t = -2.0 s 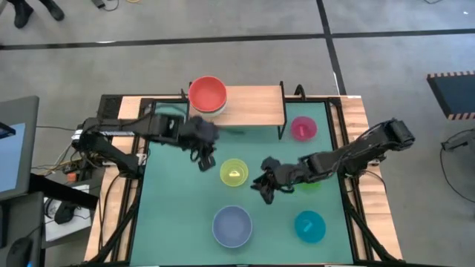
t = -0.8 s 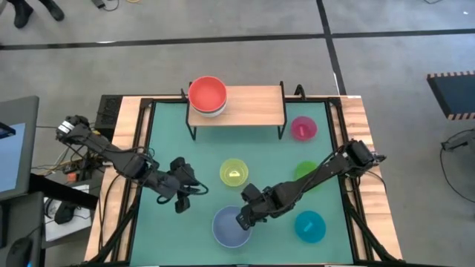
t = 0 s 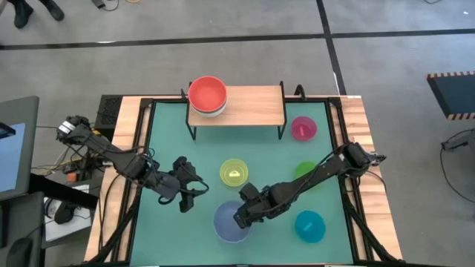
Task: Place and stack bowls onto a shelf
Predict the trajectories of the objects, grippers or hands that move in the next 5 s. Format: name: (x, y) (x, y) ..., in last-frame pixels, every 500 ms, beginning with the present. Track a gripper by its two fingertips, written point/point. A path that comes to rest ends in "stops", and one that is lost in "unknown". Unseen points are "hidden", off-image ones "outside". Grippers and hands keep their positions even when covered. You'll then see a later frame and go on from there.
large lavender-blue bowl: (232, 222) (227, 209) (221, 196) (220, 194) (222, 191) (218, 182) (217, 134) (210, 91) (209, 89) (207, 92) (206, 95)
robot's left gripper: (204, 180)/(206, 191) (212, 176)/(214, 187) (211, 170)/(213, 180) (212, 175)/(212, 176) (212, 174)/(212, 174) (211, 162)/(211, 162) (203, 118)/(203, 118) (192, 82)/(192, 82) (194, 86)/(194, 86) (187, 84)/(187, 84) (186, 81)/(192, 82)
robot's right gripper: (245, 209)/(246, 209) (241, 187)/(242, 186) (238, 179)/(238, 179) (236, 179)/(237, 178) (232, 173)/(232, 172) (231, 172)/(236, 165) (256, 150)/(261, 140) (285, 135)/(290, 126) (295, 137)/(299, 129) (291, 144)/(295, 136) (288, 143)/(291, 135)

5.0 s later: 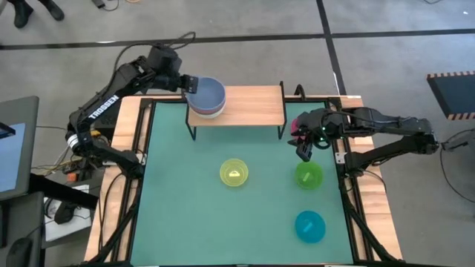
robot's left gripper: (186, 81)/(192, 82) (193, 104)/(198, 109) (200, 125)/(203, 128) (202, 116)/(204, 119) (194, 108)/(196, 112) (195, 99)/(198, 103) (196, 94)/(198, 98) (210, 98)/(212, 102) (224, 129)/(226, 133) (225, 154)/(227, 157) (227, 179)/(229, 183)
robot's right gripper: (288, 143)/(291, 135) (284, 131)/(288, 124) (283, 114)/(288, 110) (283, 112)/(288, 108) (282, 111)/(287, 107) (280, 106)/(285, 102) (278, 111)/(283, 106) (285, 127)/(290, 122) (291, 164)/(297, 160) (285, 178)/(289, 173) (277, 182)/(281, 179)

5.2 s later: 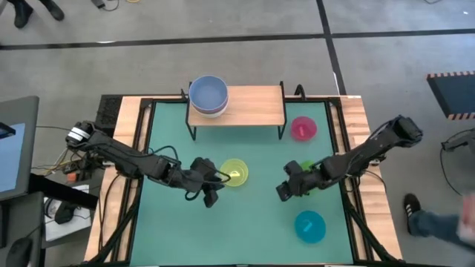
small yellow bowl: (234, 172) (234, 172) (234, 172) (233, 172) (230, 174) (225, 178) (230, 171) (242, 157) (258, 135) (268, 119) (268, 112)
robot's left gripper: (222, 181)/(224, 186) (210, 178)/(213, 186) (209, 181)/(212, 189) (209, 179)/(212, 187) (213, 163)/(218, 170) (214, 165)/(218, 172) (218, 169)/(218, 170) (233, 152)/(233, 152) (249, 128)/(249, 128) (258, 106)/(258, 106) (257, 95)/(257, 95)
robot's right gripper: (279, 191)/(282, 189) (266, 190)/(270, 188) (266, 179)/(273, 176) (245, 169)/(252, 167) (244, 171)/(245, 170) (240, 173)/(240, 173) (237, 169)/(238, 168) (257, 160)/(263, 156) (286, 135)/(292, 131) (298, 124)/(304, 119) (302, 118)/(308, 113)

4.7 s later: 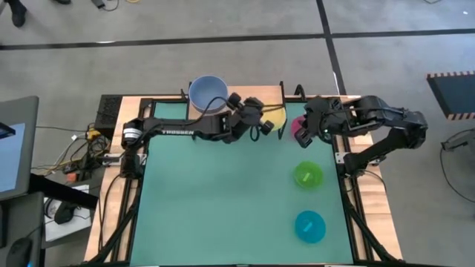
small yellow bowl: (272, 115) (265, 110) (262, 108) (260, 105) (262, 105) stops
robot's left gripper: (261, 102)/(261, 102) (258, 94)/(258, 94) (258, 92)/(258, 92) (257, 90)/(258, 91) (253, 85)/(255, 90) (254, 73)/(257, 79) (244, 86)/(247, 91) (235, 90)/(238, 96) (217, 108)/(220, 112) (220, 115)/(222, 119) (223, 126)/(223, 128)
robot's right gripper: (300, 121)/(306, 116) (302, 118)/(308, 113) (304, 114)/(309, 109) (304, 111)/(310, 107) (303, 111)/(309, 107) (305, 110)/(311, 107) (304, 127)/(310, 124) (307, 133)/(314, 132) (314, 135)/(320, 135) (312, 133)/(316, 133) (313, 130)/(313, 130)

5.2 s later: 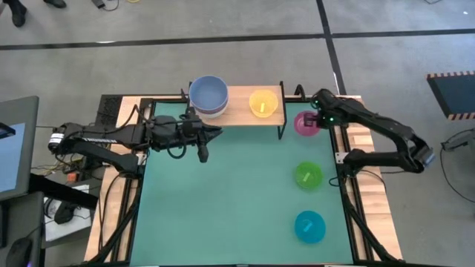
small pink bowl: (307, 124) (303, 106) (281, 88) (267, 101) (265, 103) (265, 104) (263, 102) stops
robot's left gripper: (222, 128)/(222, 130) (221, 126)/(222, 129) (220, 121)/(221, 124) (220, 120)/(222, 123) (220, 121)/(221, 124) (219, 122)/(221, 125) (218, 125)/(219, 128) (217, 124)/(219, 127) (217, 122)/(219, 125) (227, 141)/(229, 143) (242, 154)/(243, 157)
robot's right gripper: (318, 126)/(318, 126) (312, 109)/(312, 109) (290, 88)/(290, 88) (277, 100)/(278, 100) (275, 94)/(282, 93) (274, 119)/(279, 116) (268, 115)/(272, 113) (278, 122)/(282, 120) (300, 152)/(304, 150) (316, 165)/(321, 162) (314, 164)/(316, 163)

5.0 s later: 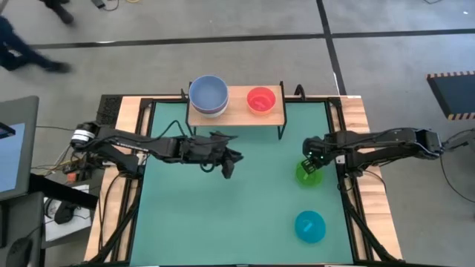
small green bowl: (310, 173) (284, 164) (272, 136) (265, 107) (264, 100) stops
robot's left gripper: (242, 154)/(243, 157) (244, 149)/(247, 154) (245, 146)/(248, 151) (245, 145)/(247, 150) (245, 147)/(247, 152) (244, 142)/(247, 147) (244, 140)/(246, 145) (243, 139)/(246, 144) (244, 141)/(247, 146) (242, 158)/(245, 163) (241, 178)/(243, 184)
robot's right gripper: (314, 164)/(316, 163) (293, 159)/(293, 159) (277, 140)/(277, 140) (276, 96)/(277, 96) (273, 94)/(274, 94) (273, 92)/(277, 91) (279, 95)/(282, 94) (276, 109)/(278, 107) (282, 153)/(283, 151) (293, 187)/(295, 184) (313, 199)/(319, 195)

